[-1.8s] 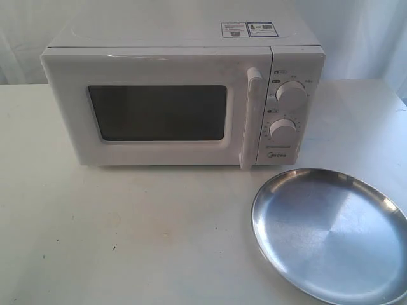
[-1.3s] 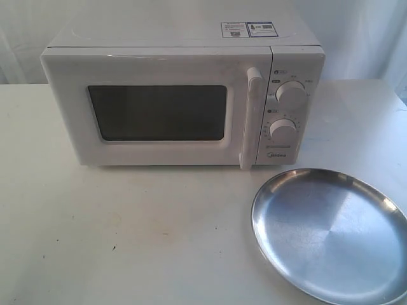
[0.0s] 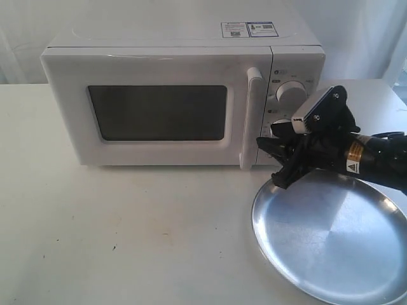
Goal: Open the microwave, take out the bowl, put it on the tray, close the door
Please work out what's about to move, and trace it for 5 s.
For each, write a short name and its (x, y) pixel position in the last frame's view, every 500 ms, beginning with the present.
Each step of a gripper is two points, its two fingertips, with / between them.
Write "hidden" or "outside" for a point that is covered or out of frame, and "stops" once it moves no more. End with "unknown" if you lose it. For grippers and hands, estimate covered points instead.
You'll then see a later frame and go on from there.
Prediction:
white microwave door: (160, 108) (160, 108) (160, 108) (159, 108) (159, 107) (158, 107) (157, 119) (151, 142) (127, 164) (115, 174) (113, 176)
robot's right gripper: (259, 140)/(274, 125) (245, 141)/(256, 127) (245, 139)/(250, 132) (241, 143)/(250, 129) (240, 139)/(248, 127) (239, 138)/(244, 131) (223, 180)/(223, 172) (239, 204)/(239, 201) (259, 186)/(261, 183) (205, 149)/(205, 149) (173, 148)/(173, 148)

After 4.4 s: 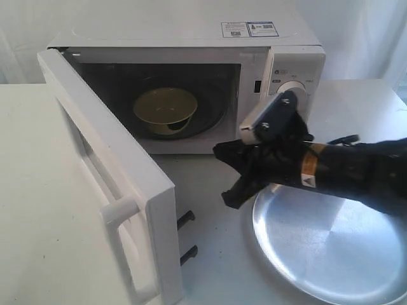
cream bowl: (165, 111) (165, 111) (165, 111) (165, 111) (165, 111) (165, 111) (171, 107) (177, 103) (212, 88) (273, 161) (321, 204)
robot's right gripper: (214, 150)/(214, 150) (160, 165)/(160, 165) (204, 122)/(204, 122) (215, 128)/(215, 128) (173, 150)/(180, 123) (163, 137)/(170, 112) (162, 138)/(166, 114) (163, 128)/(163, 125) (190, 119)/(192, 117) (236, 189)/(239, 187) (290, 242)/(293, 240)

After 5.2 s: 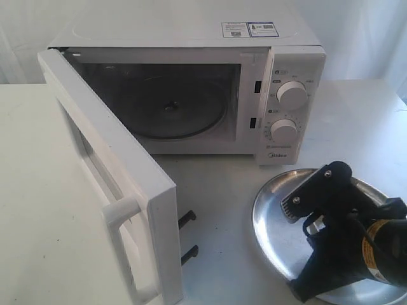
white microwave door: (116, 173) (116, 173) (116, 173) (116, 173) (116, 173) (124, 166) (144, 148) (159, 120) (160, 109) stops
robot's right gripper: (308, 237)/(311, 235) (302, 238)/(304, 236) (306, 237)/(309, 235) (291, 201)/(305, 194) (211, 110)/(211, 110) (33, 212)/(33, 212) (90, 179)/(90, 179) (216, 130)/(216, 130) (215, 90)/(216, 90) (189, 98)/(189, 98) (245, 232)/(245, 232)

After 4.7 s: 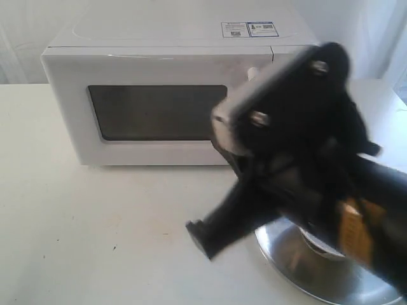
robot's right gripper: (207, 129)/(207, 129) (254, 295)/(254, 294) (343, 175)/(343, 175) outside outside outside outside outside outside stops

